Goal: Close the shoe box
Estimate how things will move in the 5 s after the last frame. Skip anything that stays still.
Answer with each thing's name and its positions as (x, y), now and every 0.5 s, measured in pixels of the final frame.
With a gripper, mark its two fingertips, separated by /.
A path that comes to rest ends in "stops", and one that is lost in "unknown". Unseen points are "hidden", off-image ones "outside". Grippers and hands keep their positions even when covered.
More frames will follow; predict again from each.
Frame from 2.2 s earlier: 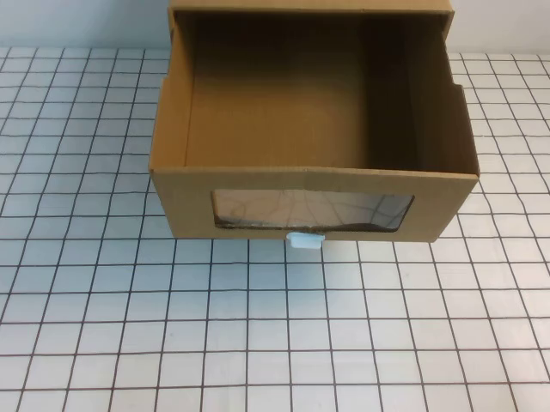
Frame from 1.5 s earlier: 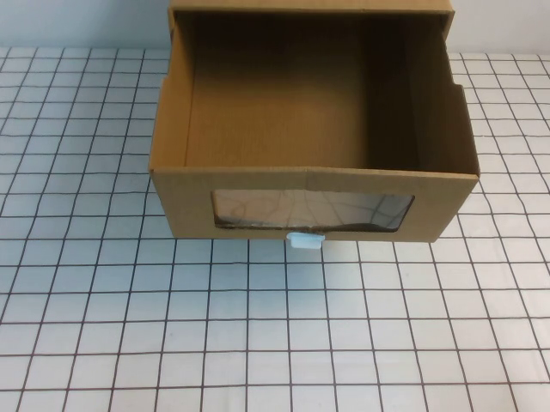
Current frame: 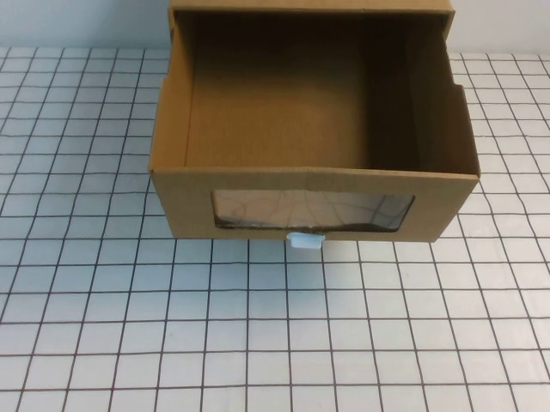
brown cardboard shoe box drawer with window: (312, 129) (312, 129) (312, 129) (312, 129) (312, 129) (312, 129) (313, 132) (315, 137) (316, 123) (316, 87) (315, 74)
right gripper: outside outside outside outside outside outside (209, 279)/(210, 272) (211, 262)/(212, 254) (223, 243)/(224, 235) (241, 165)/(242, 158) (249, 138)/(251, 131)

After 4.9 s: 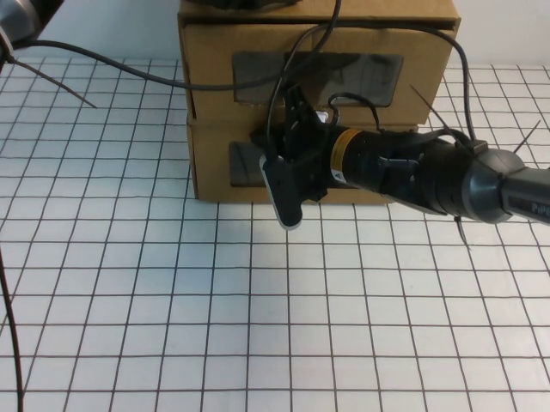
brown cardboard shoe box drawer with window: (315, 75) (314, 70) (312, 65) stops
left gripper: (299, 3)/(294, 0) (288, 1)/(283, 0) outside outside outside outside outside outside outside outside outside
right gripper: (251, 140)/(253, 133) (242, 132)/(244, 125) outside outside outside outside outside outside outside outside outside

